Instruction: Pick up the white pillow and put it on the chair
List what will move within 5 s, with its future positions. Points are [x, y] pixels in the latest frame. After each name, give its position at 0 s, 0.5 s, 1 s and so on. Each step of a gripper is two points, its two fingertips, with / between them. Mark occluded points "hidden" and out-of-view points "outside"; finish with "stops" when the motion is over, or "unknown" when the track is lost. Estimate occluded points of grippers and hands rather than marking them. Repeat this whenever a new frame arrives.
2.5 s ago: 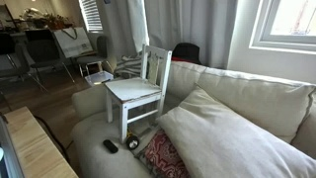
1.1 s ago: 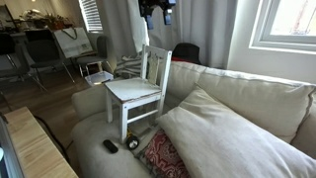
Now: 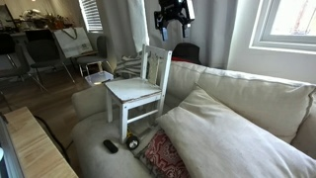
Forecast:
gripper: [186, 37]/[167, 41] [205, 54]/[182, 58] [221, 72]/[199, 76] [221, 73]/[199, 76] [225, 87]/[206, 89] [229, 102]/[211, 105] [234, 112]/[216, 114] [230, 118]/[216, 119] [224, 122]/[220, 122] [223, 119]/[221, 119] [224, 112]/[222, 112]

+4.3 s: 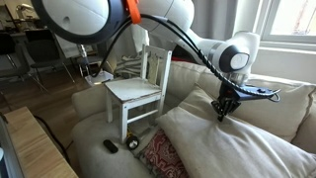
white pillow: [230, 145] [232, 144] [238, 137] [237, 125] [237, 115] [238, 110] [238, 105] [236, 98] [217, 83] [189, 74] [177, 73]
gripper: [222, 121]/[221, 121] [224, 114]/[222, 115] [224, 107]/[223, 107] [225, 94]/[224, 95] [218, 80]/[217, 80] [217, 86]/[215, 86] [217, 74]/[215, 75] [211, 54]/[210, 54] [191, 36]/[189, 37] [165, 35]/[164, 35] [159, 35]/[157, 35]

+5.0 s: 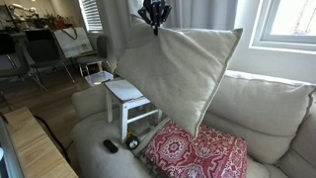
white pillow: [177, 73] [170, 70] [160, 59] [160, 63] [159, 66] [159, 69] [157, 71] [158, 74] stops
gripper: [159, 35]/[157, 35] [154, 36]/[152, 36] [146, 31]/[145, 32] [148, 36]/[147, 37] [147, 40]/[146, 41] [148, 42]/[147, 43] [145, 45]/[144, 46] [147, 39]/[140, 44] [147, 29]/[134, 36] [145, 9]/[127, 12] outside

